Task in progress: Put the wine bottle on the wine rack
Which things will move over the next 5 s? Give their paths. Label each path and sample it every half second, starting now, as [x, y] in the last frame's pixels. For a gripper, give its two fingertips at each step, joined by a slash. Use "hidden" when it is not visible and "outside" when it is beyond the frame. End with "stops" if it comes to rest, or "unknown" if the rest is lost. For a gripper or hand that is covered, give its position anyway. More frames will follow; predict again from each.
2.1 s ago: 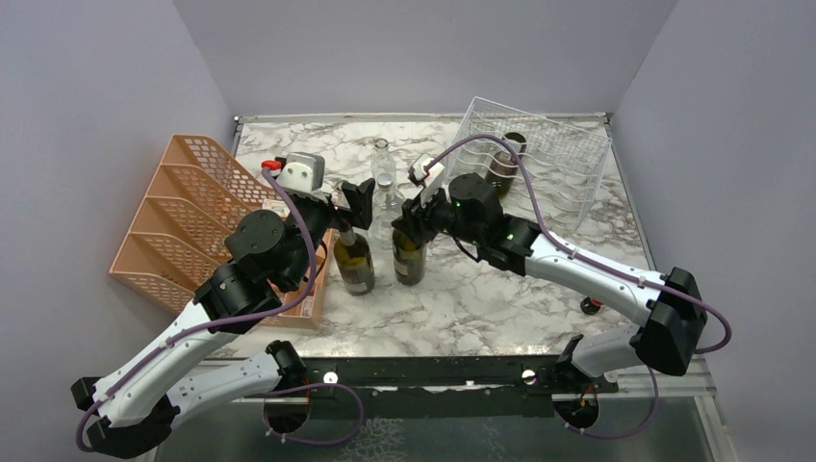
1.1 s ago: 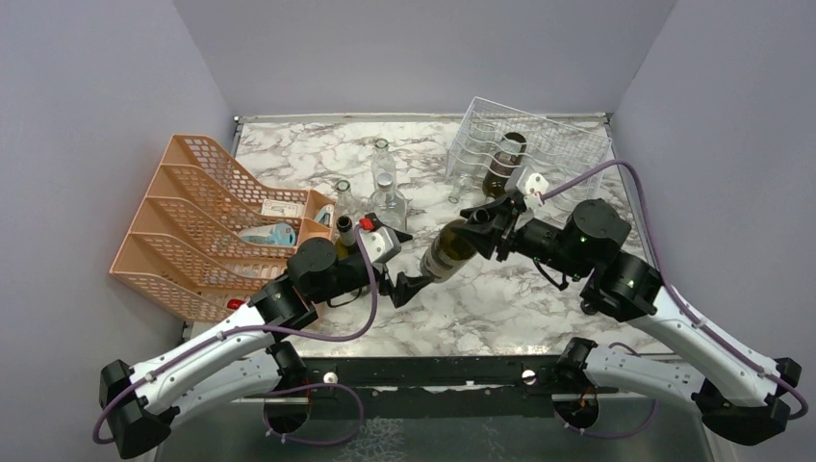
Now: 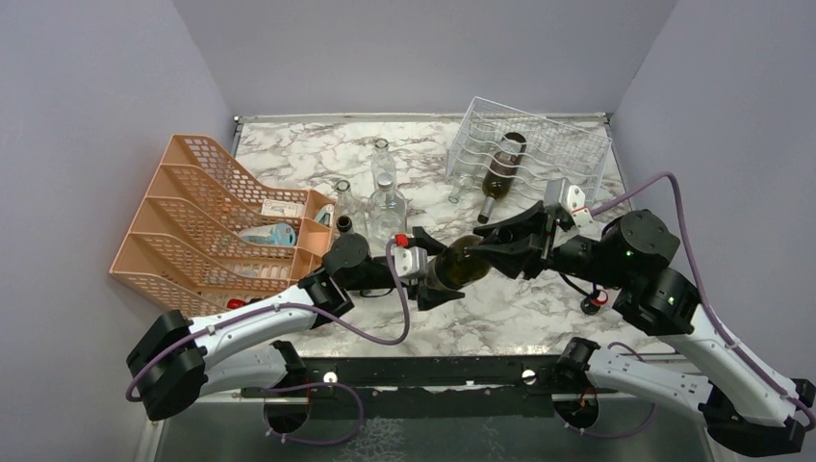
green wine bottle with dark neck: [462, 263] [464, 238] [462, 217] [466, 208] [464, 211] [464, 212] [470, 210] [494, 204] [503, 216] [511, 226] [523, 228]
robot's left gripper: [460, 251]/[465, 289] [450, 213]/[460, 249] [457, 187]/[463, 220] [468, 178]/[462, 199] [472, 184]/[461, 202] [474, 186]/[461, 207] [474, 183]/[459, 214] [466, 157]/[471, 199] [442, 129]/[478, 172] [406, 163]/[445, 193] [380, 177]/[420, 202]
robot's right gripper: [469, 247]/[472, 233] [492, 254]/[503, 222] [518, 225]/[541, 204] [525, 246]/[549, 228] [498, 267]/[521, 254] [493, 269]/[501, 264] [494, 270]/[503, 264] [516, 254]/[528, 252] [504, 278]/[516, 278] [509, 277]/[520, 279] [513, 274]/[524, 277]

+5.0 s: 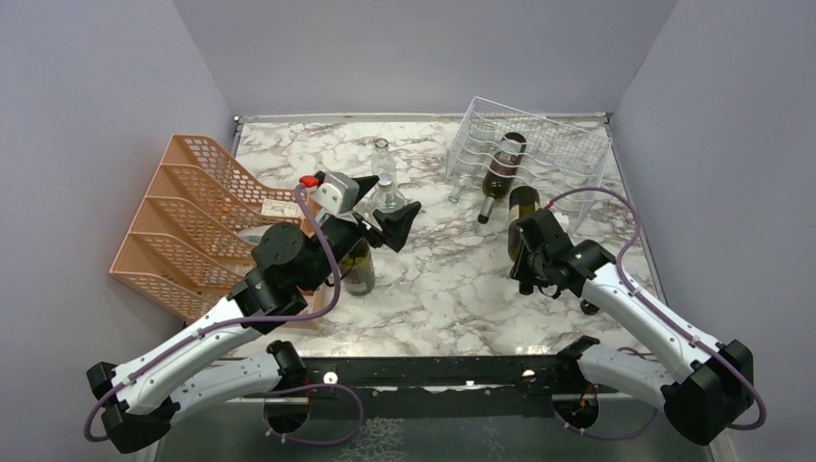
green wine bottle with dark neck: [524, 228] [531, 222] [531, 201] [532, 179] stops
robot's left gripper: [380, 177]/[419, 202] [387, 180]/[425, 206] [386, 180]/[425, 206] [390, 176]/[429, 201] [392, 177]/[431, 201] [375, 167]/[417, 192] [338, 162]/[386, 182] [312, 159]/[363, 175] [293, 159]/[344, 171] [286, 163]/[338, 172] [285, 164]/[336, 172]
robot's right gripper: [514, 273]/[525, 275] [521, 264]/[531, 267] [511, 236]/[521, 239] [515, 219]/[524, 222] [514, 210]/[530, 216] [514, 197]/[538, 207] [497, 195]/[519, 198] [430, 236]/[444, 221] [368, 242]/[382, 218] [339, 240]/[353, 217] [335, 241]/[345, 225]

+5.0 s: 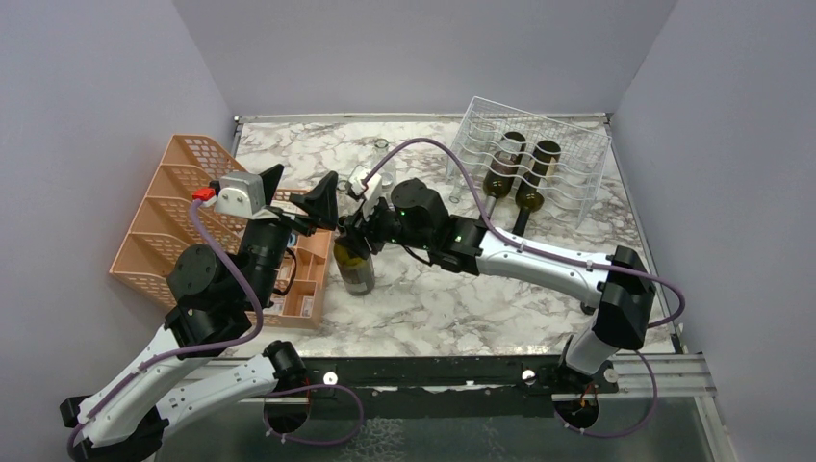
green wine bottle with silver neck: [354, 260] [363, 262] [425, 249] [450, 245] [449, 246] [449, 250] [450, 252] [454, 249] [464, 238] stops
robot's left gripper: [285, 164]/[336, 172] [289, 166]/[339, 173] [349, 181]/[393, 198] [415, 234]/[440, 268] [435, 243]/[455, 277] [448, 243]/[463, 282] [451, 247]/[462, 281] [452, 238]/[456, 272] [483, 207]/[478, 232] [487, 209]/[477, 229] [485, 214]/[473, 232]
robot's right gripper: [335, 241]/[345, 225] [348, 235]/[354, 225] [421, 218]/[431, 212] [455, 210]/[467, 206] [456, 212]/[467, 208] [456, 225]/[465, 218] [458, 233]/[470, 221] [472, 239]/[496, 216] [496, 266]/[523, 251] [492, 291]/[518, 280] [481, 291]/[500, 283]

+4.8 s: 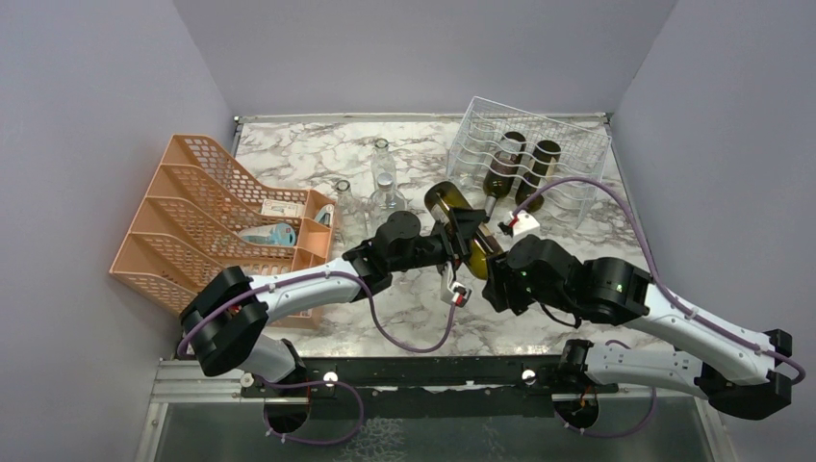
green wine bottle with silver neck: [465, 232] [462, 232] [481, 226] [508, 221] [515, 206] [539, 225] [547, 237] [552, 230] [558, 210] [563, 194] [566, 193]
robot's left gripper: [486, 213]/[475, 232] [483, 215]/[470, 233] [483, 206]/[470, 228] [478, 175]/[478, 210] [427, 130]/[458, 167] [407, 161]/[443, 194] [408, 166]/[443, 201] [404, 166]/[441, 200] [401, 170]/[437, 205] stops
robot's right gripper: [485, 292]/[506, 283] [480, 293]/[491, 288] [494, 283]/[506, 280] [512, 283]/[525, 283] [509, 258]/[521, 259] [528, 274]/[539, 277] [532, 281]/[543, 285] [534, 269]/[544, 273] [540, 249]/[550, 252] [546, 234]/[556, 237] [551, 230]/[564, 233]

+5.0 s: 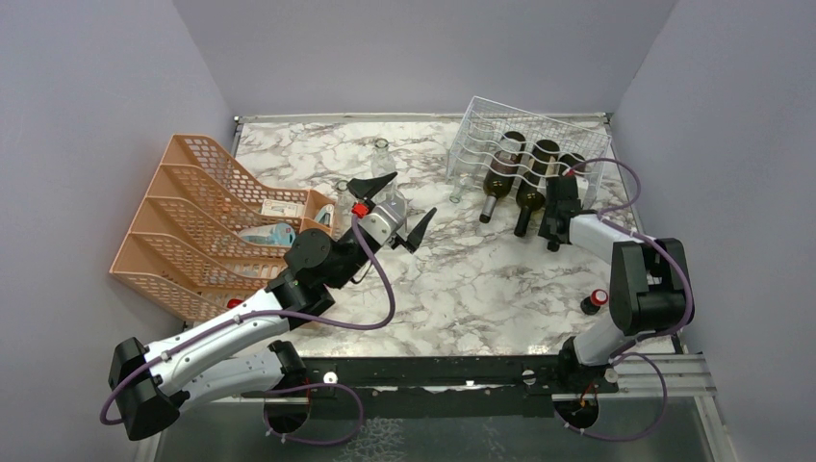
clear glass bottle: [388, 216] [388, 216] [388, 216] [388, 216] [388, 216] [388, 216] [388, 216] [394, 219] [423, 230] [431, 244] [435, 245]
robot's left gripper: [399, 173]/[436, 208] [400, 173]/[437, 208] [389, 167]/[430, 193] [376, 178]/[418, 200] [334, 180]/[381, 198] [323, 175]/[371, 190] [324, 180]/[371, 194] [328, 182]/[374, 195] [361, 199]/[403, 212] [381, 210]/[419, 219] [393, 227]/[427, 235]
robot's right gripper: [550, 233]/[562, 236] [554, 222]/[572, 228] [551, 207]/[570, 215] [517, 203]/[533, 206] [445, 212]/[460, 208] [376, 182]/[400, 174] [378, 184]/[390, 179] [390, 191]/[402, 186] [434, 234]/[445, 230] [453, 285]/[463, 281] [457, 306]/[467, 302]

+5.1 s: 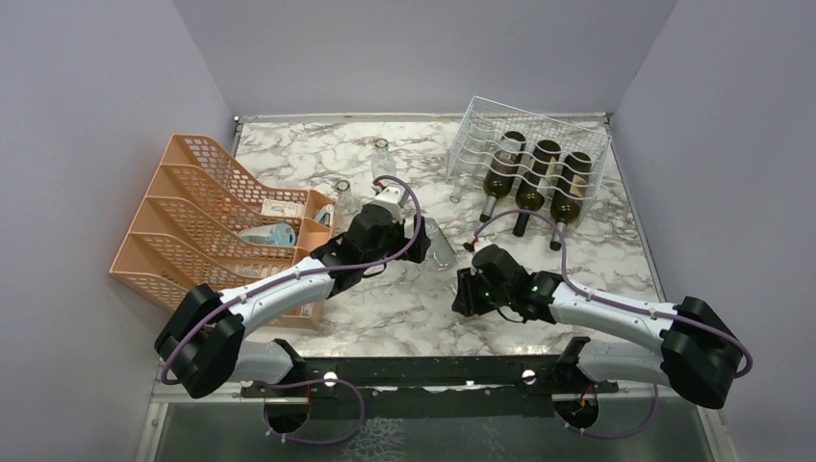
clear glass bottle: [436, 245] [437, 244] [435, 242] [433, 237] [440, 238] [451, 232] [472, 183] [520, 150] [581, 147] [583, 142] [583, 138]
robot's left gripper: [395, 232]/[429, 241] [395, 231]/[428, 239] [393, 228]/[426, 236] [390, 224]/[424, 232] [387, 222]/[421, 230] [383, 218]/[417, 226] [376, 214]/[411, 222] [373, 207]/[408, 215] stops
robot's right gripper: [456, 305]/[466, 302] [455, 304]/[469, 300] [447, 294]/[461, 290] [444, 290]/[454, 287] [455, 287]/[465, 284] [463, 280]/[474, 276] [473, 235]/[485, 231] [529, 180]/[542, 182] [559, 187]/[571, 191] [564, 181]/[576, 186] [565, 180]/[577, 184]

